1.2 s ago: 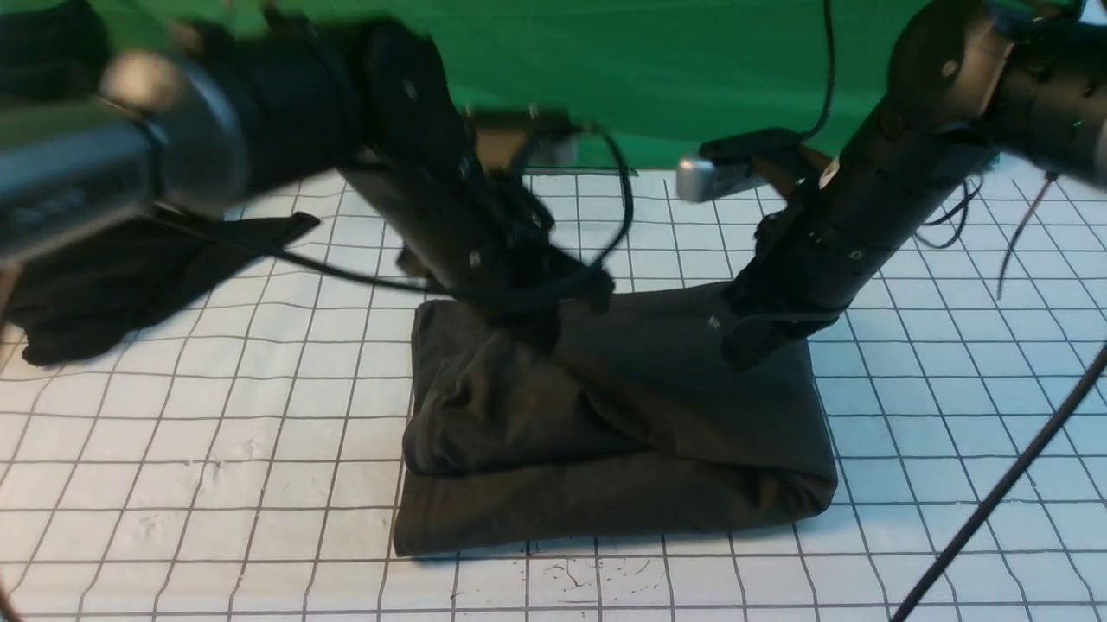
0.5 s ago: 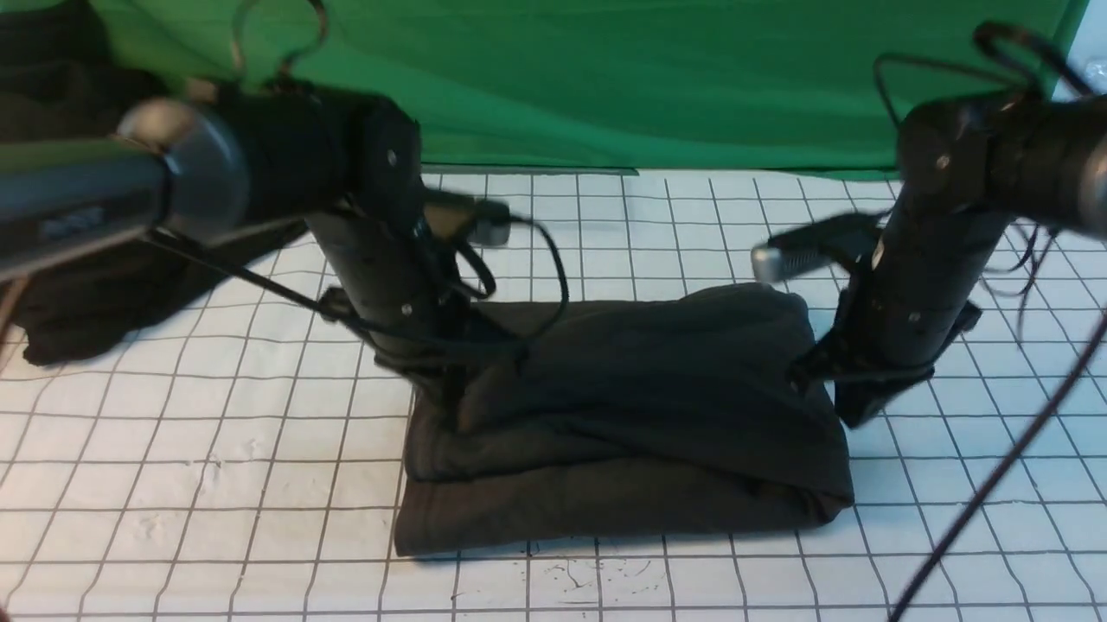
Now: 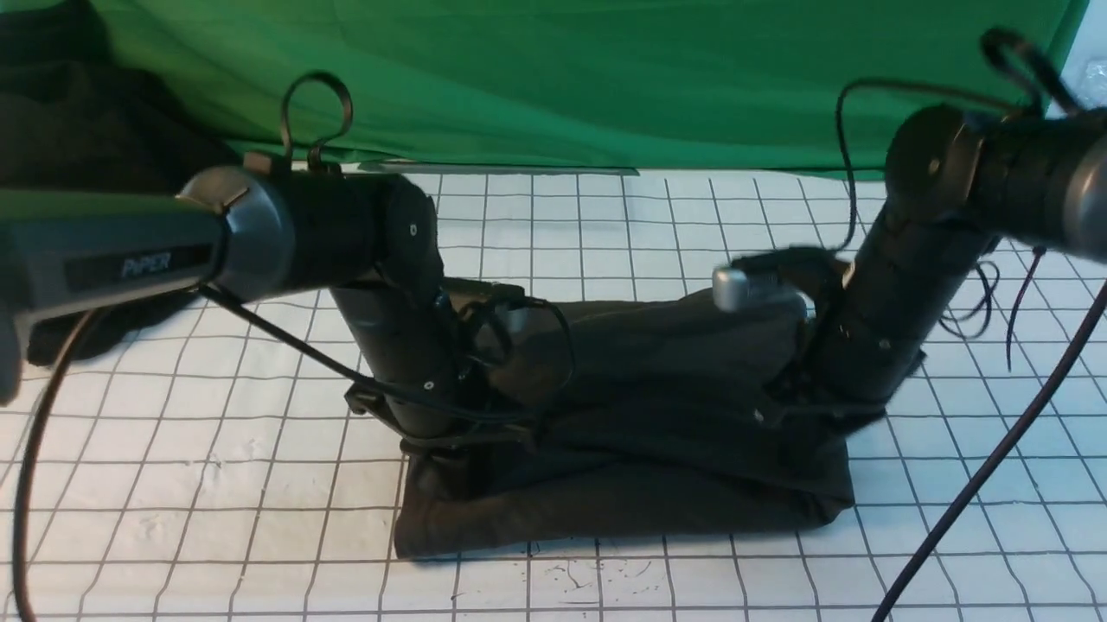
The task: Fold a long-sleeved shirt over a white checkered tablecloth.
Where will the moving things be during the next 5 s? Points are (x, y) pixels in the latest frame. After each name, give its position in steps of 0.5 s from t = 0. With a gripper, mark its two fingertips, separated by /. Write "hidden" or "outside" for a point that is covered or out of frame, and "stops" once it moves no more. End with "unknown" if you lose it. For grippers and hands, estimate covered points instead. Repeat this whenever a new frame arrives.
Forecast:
robot's left gripper: (479, 489)/(479, 489) (425, 357)/(425, 357) (462, 288)/(464, 288) (449, 338)/(501, 341) (470, 364)/(478, 365) (445, 316)/(449, 316) (406, 329)/(429, 330) (329, 196)/(333, 197) (136, 386)/(137, 386) (101, 434)/(102, 434) (77, 434)/(78, 434)
robot's right gripper: (788, 464)/(788, 464) (859, 436)/(859, 436) (916, 290)/(916, 290) (914, 361)/(915, 360) (896, 355)/(897, 355) (894, 352)/(895, 352) (893, 350)/(893, 350) (1043, 86)/(1044, 86) outside outside outside

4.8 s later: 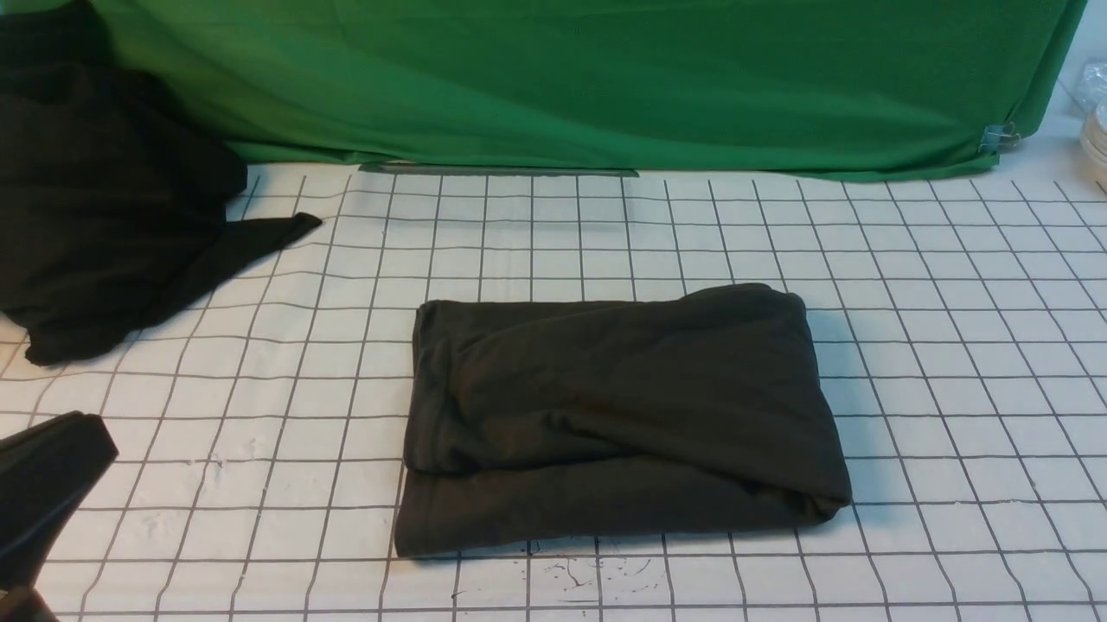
robot's left gripper: (86, 433)/(87, 433) outside (35, 576)/(36, 576) stops

